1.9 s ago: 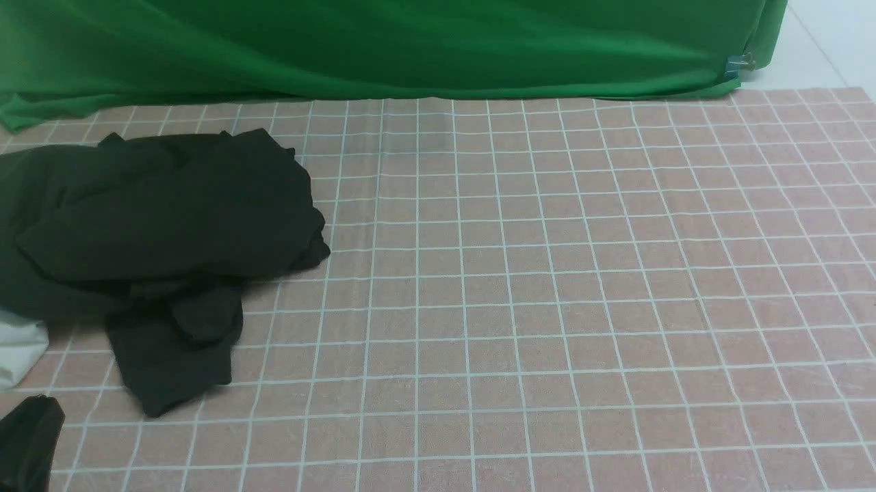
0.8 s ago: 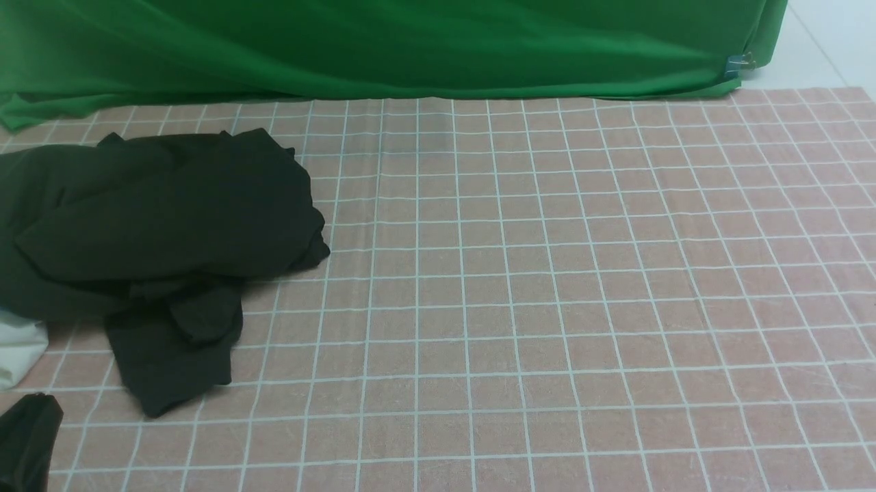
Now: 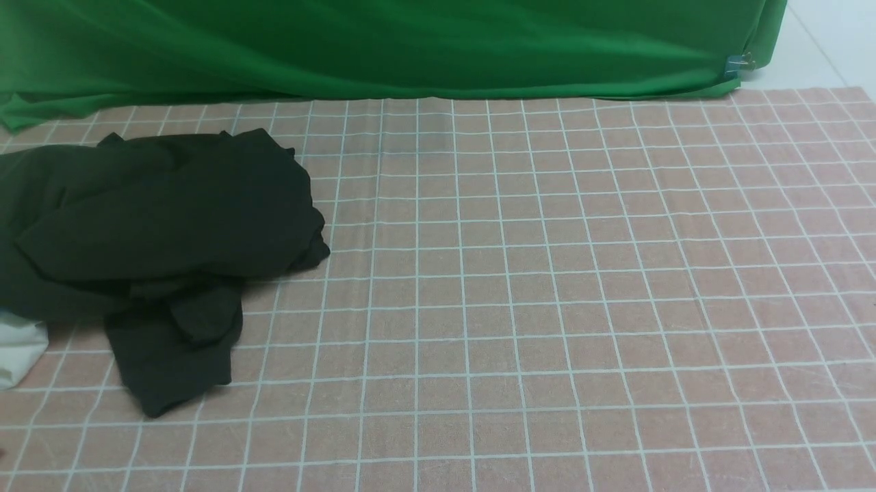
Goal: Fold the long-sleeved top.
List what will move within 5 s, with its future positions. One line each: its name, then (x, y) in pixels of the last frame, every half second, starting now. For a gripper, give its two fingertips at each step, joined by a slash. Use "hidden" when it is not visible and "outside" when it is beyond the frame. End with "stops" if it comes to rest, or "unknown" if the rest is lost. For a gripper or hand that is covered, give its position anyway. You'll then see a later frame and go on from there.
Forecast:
robot's left gripper: outside (165, 284)/(167, 285) (251, 294)/(253, 295) (237, 304)/(239, 305) (211, 269)/(213, 270) (106, 249)/(108, 249) (81, 209)/(96, 214) (39, 197)/(106, 220) (176, 207)/(178, 208) (119, 201)/(122, 203) (33, 234)/(87, 251)
robot's right gripper: outside outside outside outside (817, 375)/(832, 366) (742, 397)/(758, 381) (742, 369)/(758, 350) (741, 359)/(757, 340) (740, 356)/(756, 336) (736, 346)/(753, 328) (736, 345)/(753, 327)

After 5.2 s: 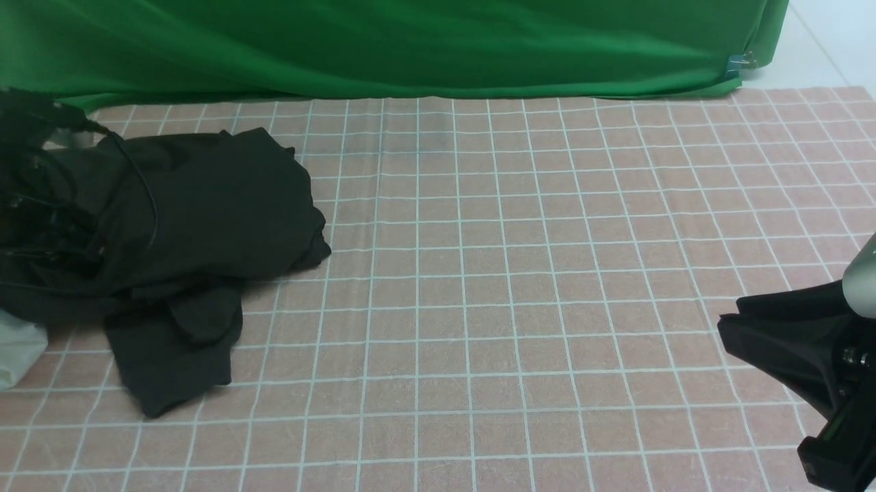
black long-sleeved top: (175, 246) (189, 251) (253, 267) (310, 325) (315, 332) (315, 332) (315, 332) (316, 332) (332, 332) (367, 313) (415, 315)
robot's left gripper: (43, 246)/(88, 263) (171, 223)/(174, 224) (485, 310)/(487, 314) outside (622, 397)/(673, 473) (191, 373)/(195, 375) (11, 333)/(70, 340) (73, 368)/(99, 369) (144, 333)/(148, 334) (410, 103)/(414, 106) (760, 231)/(764, 235)
robot's right gripper: (732, 335)/(749, 317) (733, 321)/(751, 303) outside outside outside (839, 269)/(863, 252) (777, 298)/(796, 278) (771, 286)/(790, 266) (770, 289)/(789, 268) outside outside

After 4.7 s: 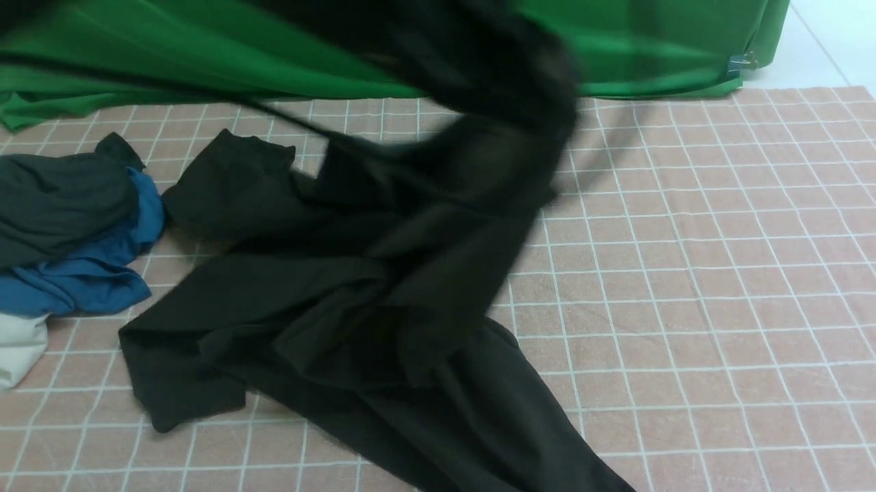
black long-sleeved top: (383, 301) (437, 325) (458, 335) (458, 335) (467, 334) (478, 333) (483, 332) (485, 332) (485, 326) (454, 260) (452, 239)
robot's left gripper: (572, 110)/(575, 114) (808, 279)/(816, 289) (717, 243)/(773, 313) (426, 277)/(428, 279) (204, 426)/(206, 428) (192, 404)/(194, 406) (270, 371)/(277, 378) (267, 306)/(298, 346) (309, 327)/(320, 341) (201, 49)/(205, 51) (353, 36)/(356, 41)
robot's right gripper: outside outside outside (739, 305)/(751, 293) (495, 328)/(520, 278) (467, 286)/(469, 280) (534, 255)/(537, 249) (543, 271)/(545, 265) (543, 270)/(546, 264) (476, 121)/(479, 115) (533, 130)/(536, 123)

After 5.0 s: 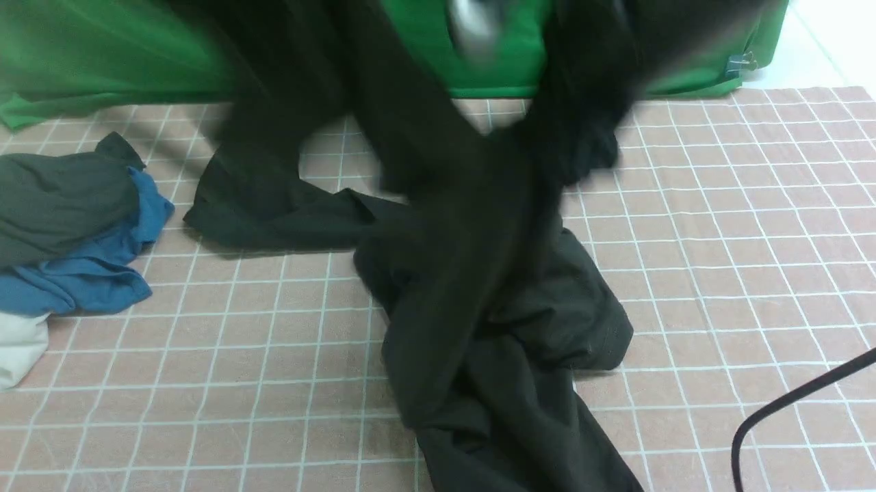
black long-sleeved top: (452, 239) (493, 321) (495, 325) (498, 329) (499, 332) (496, 329) (493, 327) (475, 342) (475, 347) (445, 299) (445, 152)
robot's left gripper: (353, 36)/(356, 41) (687, 451)/(690, 457) (672, 386)/(713, 486) (408, 282)/(410, 289) (365, 236)/(363, 287) (400, 248)/(394, 278) (351, 242)/(352, 246) (249, 362)/(251, 366) outside (218, 392)/(221, 396) outside
robot's right gripper: (533, 130)/(536, 123) (693, 334)/(730, 287) (755, 263)/(790, 229) (752, 287)/(781, 257) (759, 278)/(777, 260) (749, 260)/(768, 241) (726, 242)/(754, 224) (579, 275)/(631, 263) (473, 251)/(525, 236) (490, 194)/(495, 193) outside

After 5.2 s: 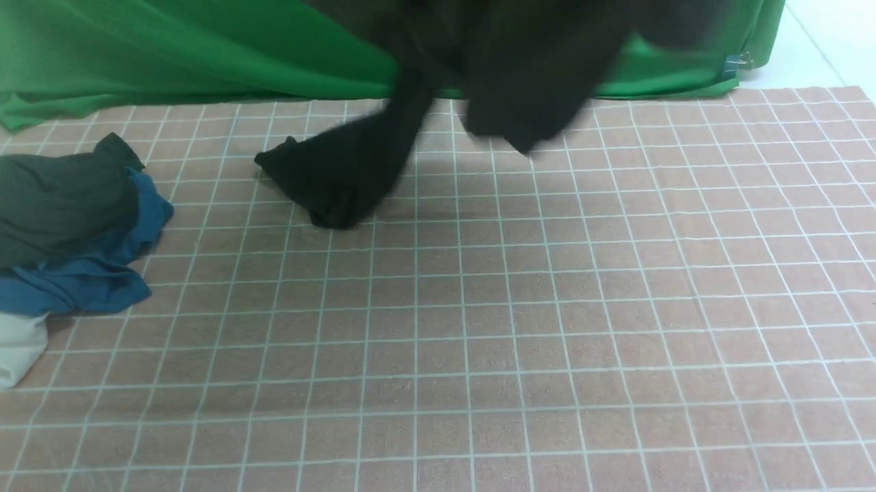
black long-sleeved top: (458, 75) (486, 272) (486, 298) (486, 298) (486, 298) (486, 298) (486, 298) (491, 296) (503, 291) (510, 291) (495, 311)
robot's left gripper: outside (156, 297)/(159, 301) (225, 323)/(228, 326) (242, 321)/(245, 324) (241, 333)/(244, 336) (244, 327)/(247, 330) (246, 327)/(249, 330) (247, 328)/(250, 331) (204, 260)/(207, 264) (115, 161)/(119, 165) (91, 165)/(95, 169)
robot's right gripper: outside (768, 139)/(774, 138) (707, 116)/(775, 103) (610, 336)/(665, 312) (652, 366)/(665, 360) (686, 339)/(694, 336) (603, 403)/(663, 379) (618, 408)/(632, 401) (773, 353)/(778, 350) outside outside

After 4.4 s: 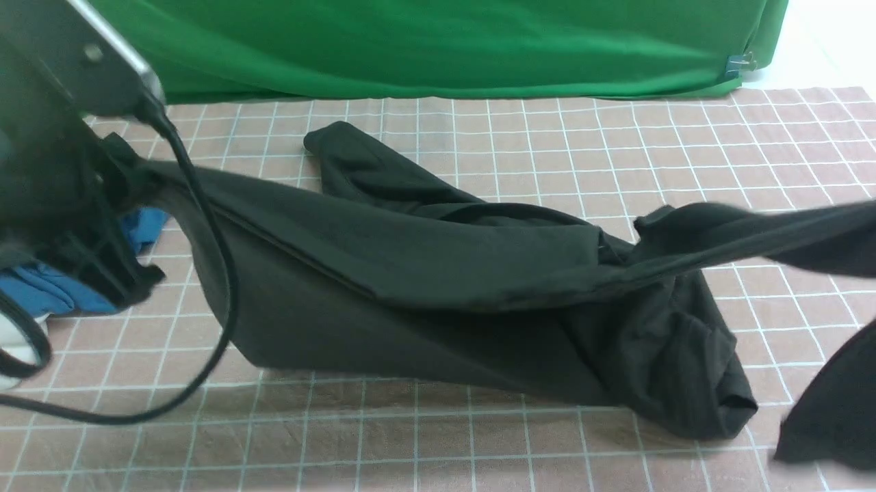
black long-sleeved top: (513, 287) (498, 307) (482, 327) (490, 236) (502, 146) (486, 169) (452, 270) (445, 290) (447, 291) (475, 286) (481, 286)
robot's left gripper: (137, 178)/(141, 182) (91, 164)/(95, 169) (165, 217)/(169, 220) outside outside (90, 372)/(93, 376) (82, 399)/(85, 403) (85, 407)/(88, 411) (89, 410)/(92, 414) (93, 412)/(96, 416) (113, 400)/(116, 403)
robot's right gripper: outside outside (701, 463)/(706, 459) outside outside (822, 388)/(826, 386) outside (695, 387)/(756, 378) (667, 396)/(683, 393) (786, 388)/(794, 387) (768, 394)/(834, 371)

